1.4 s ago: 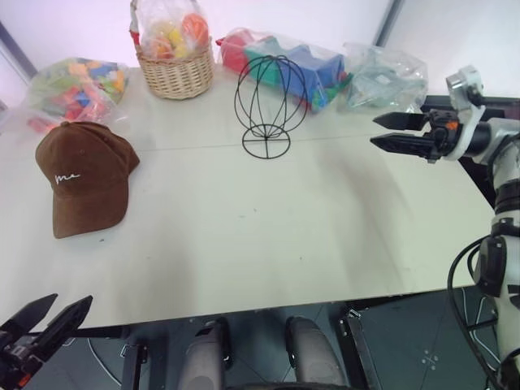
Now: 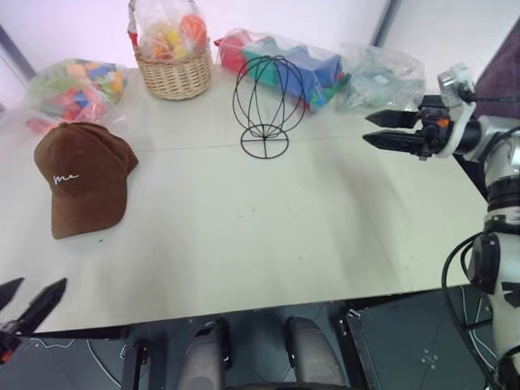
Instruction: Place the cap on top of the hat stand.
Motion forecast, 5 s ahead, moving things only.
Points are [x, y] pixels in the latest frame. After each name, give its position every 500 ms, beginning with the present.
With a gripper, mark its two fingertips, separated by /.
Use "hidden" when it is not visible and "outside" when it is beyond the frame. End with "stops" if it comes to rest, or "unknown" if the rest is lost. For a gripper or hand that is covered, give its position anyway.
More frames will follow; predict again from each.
brown baseball cap: [84, 178] [84, 178] [75, 180] [81, 176] [86, 173] [90, 169] [106, 155] [174, 99] [242, 43] [284, 47] [279, 65]
left gripper: [24, 278]/[67, 279] [0, 253]/[25, 270] [43, 231]/[63, 256] [64, 205]/[83, 232] [73, 199]/[85, 218] [80, 197]/[85, 208] [98, 186]/[99, 190] [166, 130]/[167, 135] [234, 75]/[235, 80] [281, 80]/[282, 85] [279, 100]/[280, 104]
right gripper: [365, 118]/[362, 137] [313, 140]/[327, 168] [299, 149]/[315, 177] [297, 150]/[315, 179] [298, 145]/[312, 175] [300, 139]/[307, 171] [309, 132]/[311, 164] [348, 118]/[341, 149] [386, 105]/[371, 134] [407, 96]/[388, 124] [412, 94]/[392, 121]

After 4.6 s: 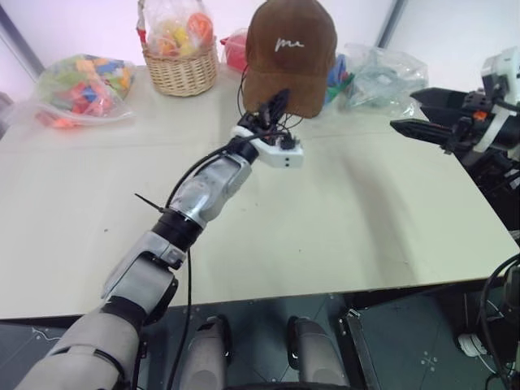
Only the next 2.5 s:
brown baseball cap: [289, 56] [277, 67] [275, 104] stops
left gripper: [288, 89]/[288, 93] [277, 102]/[278, 107] [278, 136]/[279, 141] [279, 136]/[280, 141] [276, 131]/[279, 152] [197, 129]/[228, 166]
right gripper: [409, 95]/[389, 123] [413, 94]/[392, 121] [413, 94]/[392, 121] [412, 93]/[391, 120] [410, 94]/[389, 120] [410, 128]/[391, 146]

